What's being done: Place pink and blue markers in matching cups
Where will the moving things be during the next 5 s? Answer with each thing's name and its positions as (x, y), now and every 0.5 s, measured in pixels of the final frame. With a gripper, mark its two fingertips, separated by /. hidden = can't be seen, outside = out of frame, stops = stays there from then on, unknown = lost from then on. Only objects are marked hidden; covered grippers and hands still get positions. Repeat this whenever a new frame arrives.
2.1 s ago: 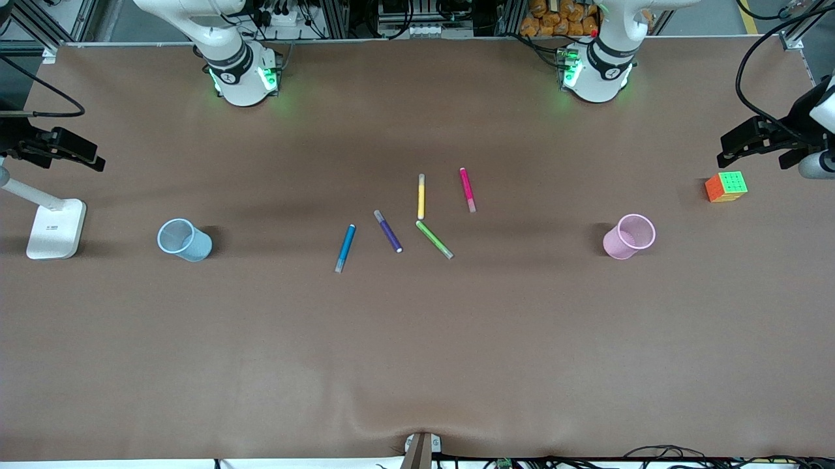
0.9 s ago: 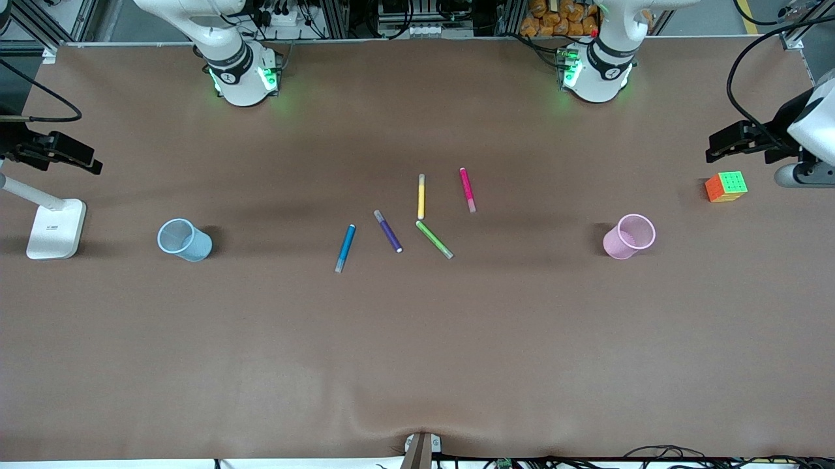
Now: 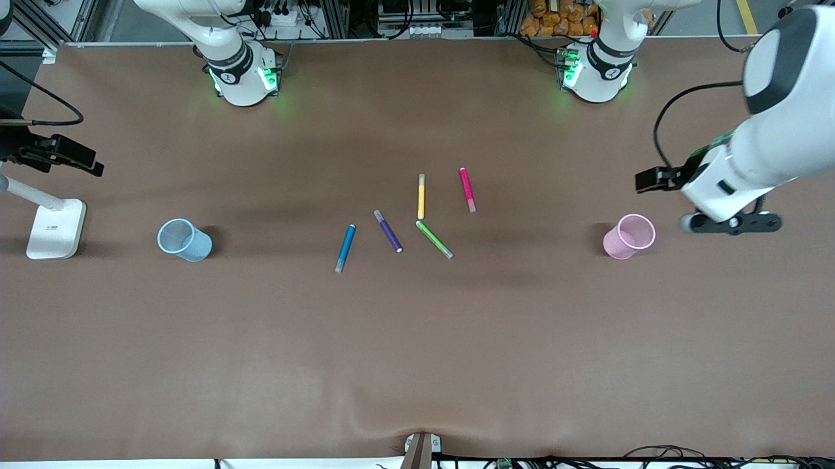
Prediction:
pink marker: (467, 190) (467, 190) (467, 190) (467, 190) (467, 190) hidden hidden hidden hidden (466, 190) (488, 191)
robot's left gripper: (642, 190)/(691, 188) (592, 212)/(636, 208) (533, 214)/(574, 207) (489, 215)/(525, 206) (463, 221)/(496, 211) (453, 210)/(484, 199) (459, 209)/(486, 201) (463, 208)/(482, 203) (465, 208)/(477, 205) (469, 209)/(474, 208) (493, 213)/(499, 211)
robot's right gripper: (52, 168)/(100, 171) (52, 168)/(100, 171) (52, 168)/(100, 171) (52, 168)/(100, 171) (52, 168)/(100, 172) (54, 170)/(102, 174) (55, 170)/(103, 174) (56, 171)/(104, 175) (86, 182)/(132, 183) (141, 216)/(187, 212) (179, 235)/(223, 228)

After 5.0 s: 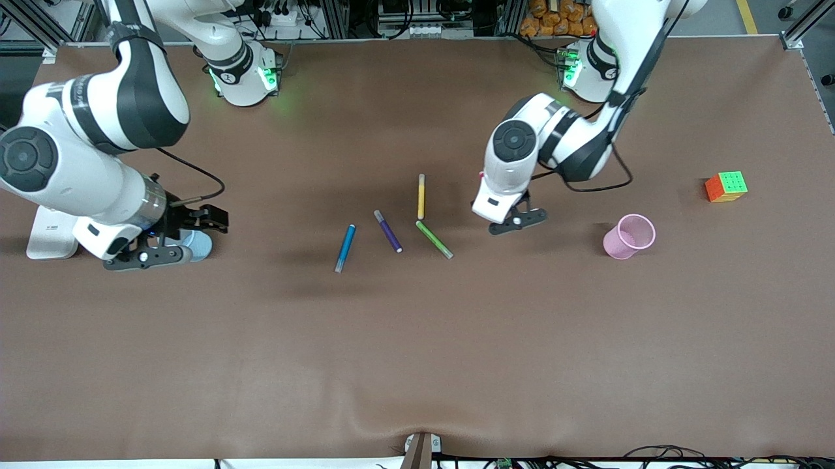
pink marker: (488, 191) hidden hidden hidden (633, 227) (635, 229) hidden hidden hidden hidden hidden
blue marker: (346, 248) (346, 248) (346, 248) (346, 248) (346, 248) (346, 248) (345, 248) (344, 248) (342, 248) (329, 253) (257, 245)
robot's left gripper: (493, 213)/(499, 211) (532, 220)/(538, 218) (578, 228)/(585, 226) (620, 238)/(628, 237) (656, 252)/(664, 252) (652, 256)/(660, 256) (644, 256)/(651, 257) (640, 257)/(648, 257) (631, 257)/(662, 259) (635, 257)/(677, 258) (632, 253)/(677, 252)
robot's right gripper: (179, 235)/(223, 228) (217, 246)/(258, 244) (265, 257)/(304, 258) (298, 264)/(334, 267) (314, 261)/(348, 264) (323, 260)/(357, 263) (325, 260)/(359, 262) (327, 259)/(359, 261) (337, 261)/(346, 261) (328, 268)/(335, 267) (262, 265)/(269, 263)

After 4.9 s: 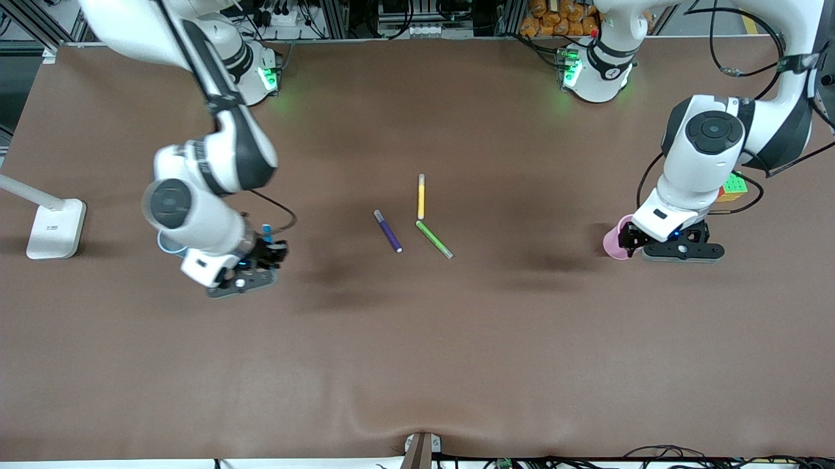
blue marker: (266, 246) (203, 238) (180, 237) (172, 237) (173, 238) (177, 240) stops
robot's left gripper: (633, 254)/(677, 255) (639, 246)/(687, 244) (646, 244)/(695, 243) (657, 241)/(707, 241) (674, 231)/(726, 231) (697, 210)/(752, 210) (722, 161)/(780, 161) (744, 152)/(803, 157) (747, 153)/(806, 152) stops
robot's right gripper: (271, 267)/(278, 265) (206, 256)/(213, 251) (188, 246)/(192, 240) (172, 240)/(175, 232) (175, 237)/(177, 230) (180, 241)/(182, 230) (168, 256)/(178, 219) (159, 262)/(177, 227) (136, 252)/(165, 224) (133, 235)/(171, 217) (95, 217)/(139, 211)

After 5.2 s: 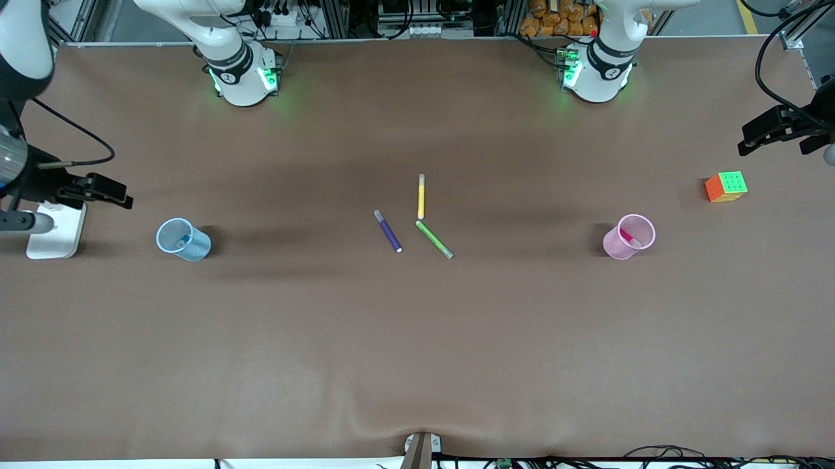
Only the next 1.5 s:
robot's right gripper: (84, 205)/(129, 204) (59, 184)/(107, 186) (55, 170)/(103, 171) (52, 165)/(101, 167)

